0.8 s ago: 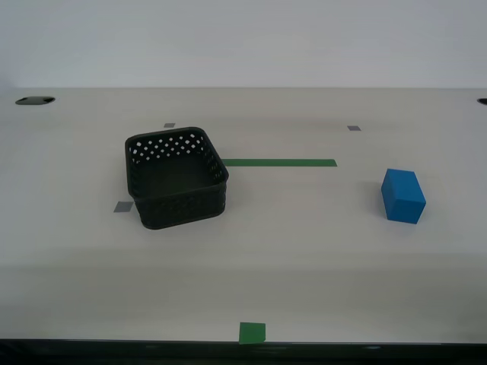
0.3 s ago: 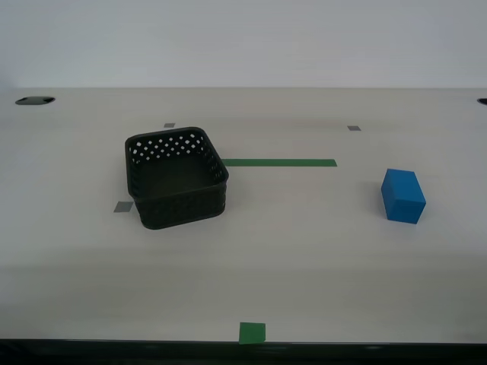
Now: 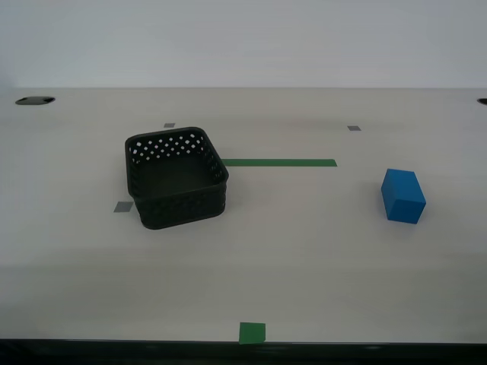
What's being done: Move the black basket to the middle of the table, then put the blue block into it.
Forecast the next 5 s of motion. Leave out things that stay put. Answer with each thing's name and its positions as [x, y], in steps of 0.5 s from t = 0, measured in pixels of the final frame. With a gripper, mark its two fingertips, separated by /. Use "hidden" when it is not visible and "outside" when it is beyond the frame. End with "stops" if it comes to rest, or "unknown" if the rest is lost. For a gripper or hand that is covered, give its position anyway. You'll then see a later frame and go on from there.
black basket: [177, 178] [177, 178] [177, 178] [177, 178] [177, 178] [176, 178] [175, 178] [175, 178] [173, 178] [180, 170] [243, 137]
robot's left gripper: outside outside outside outside [100, 105]/[100, 105] [133, 153]/[133, 153] [107, 145]/[123, 144] [104, 168]/[146, 163] [124, 177]/[137, 176] [163, 154]/[163, 154] [228, 126]/[228, 126]

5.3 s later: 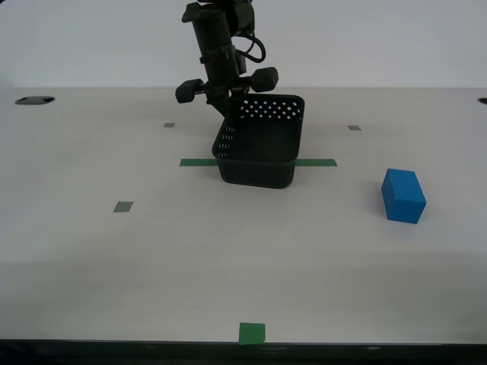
blue block: [403, 196] [403, 196] [403, 196] [400, 195] [387, 190] [375, 167] [308, 66] [272, 96] [270, 130] [269, 145] [269, 145]
robot's left gripper: [237, 128]/[237, 128] [229, 104]/[250, 102] [199, 41]/[204, 43] [174, 37]/[175, 37] [176, 43]/[176, 43] [174, 44]/[174, 44] [172, 42]/[172, 42] stops
robot's right gripper: outside [485, 6]/[485, 6] [450, 62]/[450, 62] [407, 149]/[447, 161] [367, 191]/[402, 200] [366, 181]/[387, 187] [284, 42]/[302, 54] [262, 99]/[278, 106] [249, 89]/[282, 103] stops

